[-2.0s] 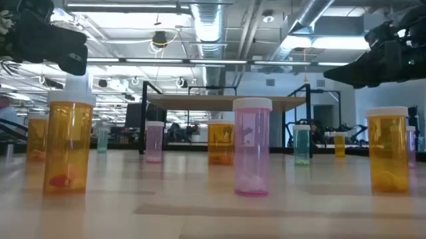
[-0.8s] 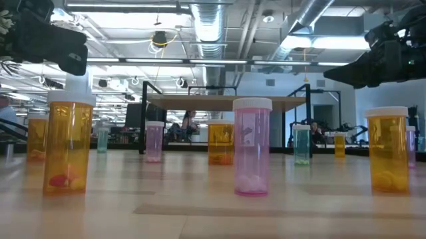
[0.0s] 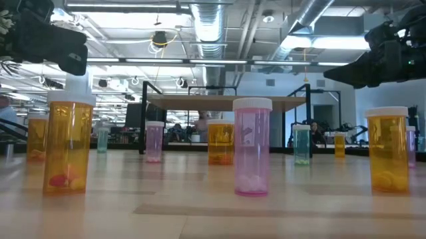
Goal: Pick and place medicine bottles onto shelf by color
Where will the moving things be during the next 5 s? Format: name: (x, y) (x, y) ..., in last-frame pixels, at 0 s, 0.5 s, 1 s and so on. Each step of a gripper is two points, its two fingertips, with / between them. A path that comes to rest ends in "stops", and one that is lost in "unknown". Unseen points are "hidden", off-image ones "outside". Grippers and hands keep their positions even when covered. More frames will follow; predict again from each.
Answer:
robot's left gripper: (83, 41)/(83, 41) (83, 41)/(83, 41) (85, 41)/(85, 41) (93, 34)/(93, 34) (100, 48)/(96, 42) (100, 64)/(91, 53) (91, 88)/(81, 76) (89, 89)/(78, 77) (81, 90)/(70, 76) (76, 107)/(63, 97) (62, 117)/(50, 108)

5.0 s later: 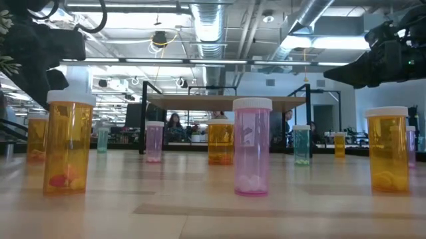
orange medicine bottle: (39, 137) (39, 137) (45, 133) (56, 125) (113, 63) (151, 44) (172, 58) (175, 80) (175, 89) stops
robot's left gripper: (62, 117)/(50, 108) (57, 129)/(43, 125) (51, 133)/(39, 131) (64, 118)/(56, 114) (117, 59)/(114, 53) (149, 42)/(149, 37) (175, 59)/(177, 55) (172, 86)/(176, 84) (172, 89)/(175, 87) stops

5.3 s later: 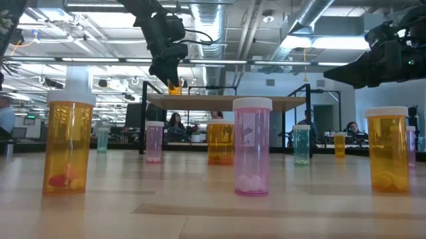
robot's left gripper: (172, 89)/(176, 87) (172, 89)/(176, 86) (173, 89)/(178, 85) (169, 76)/(172, 73) (166, 46)/(168, 39) (147, 45)/(150, 38) (134, 55)/(138, 50) (124, 64)/(128, 59) (118, 54)/(121, 48) (110, 66)/(114, 60) (113, 74)/(117, 69)

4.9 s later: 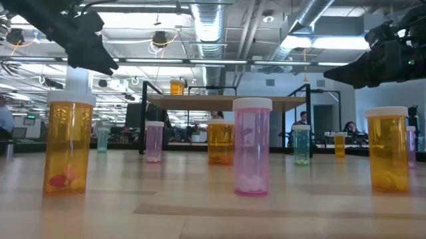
robot's left gripper: (112, 74)/(117, 69) (119, 66)/(123, 60) (111, 49)/(115, 41) (104, 58)/(109, 51) (102, 59)/(109, 51) (102, 83)/(111, 78) (102, 76)/(111, 70) (102, 74)/(111, 67) (108, 69)/(115, 60) (101, 70)/(109, 61) (94, 98)/(105, 94)

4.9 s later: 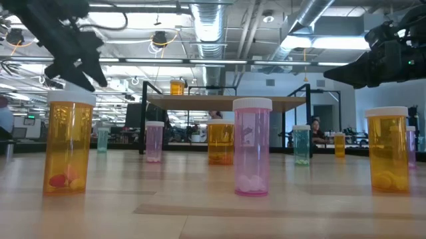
robot's left gripper: (94, 92)/(105, 88) (97, 109)/(109, 107) (99, 121)/(111, 121) (103, 127)/(114, 127) (103, 126)/(114, 127) (102, 126)/(113, 127) (100, 129)/(111, 131) (101, 134)/(112, 135) (103, 133)/(114, 134) (103, 133)/(113, 134) (103, 133)/(110, 134)

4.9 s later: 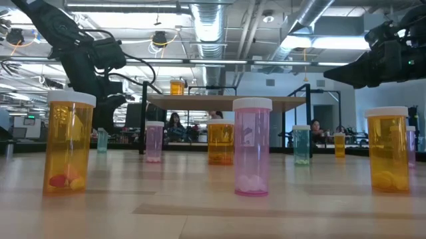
teal medicine bottle: (102, 140) (103, 140) (103, 140) (104, 140) (105, 138) (108, 122) (127, 93) (157, 63) (169, 75) (170, 80) (171, 80)
robot's left gripper: (104, 133)/(111, 134) (103, 134)/(108, 135) (104, 134)/(109, 134) (104, 134)/(109, 135) (104, 134)/(109, 134) (110, 120)/(115, 120) (118, 75)/(123, 73) (155, 50)/(159, 47) (171, 72)/(175, 71) (170, 76)/(173, 75) (171, 77)/(174, 76)

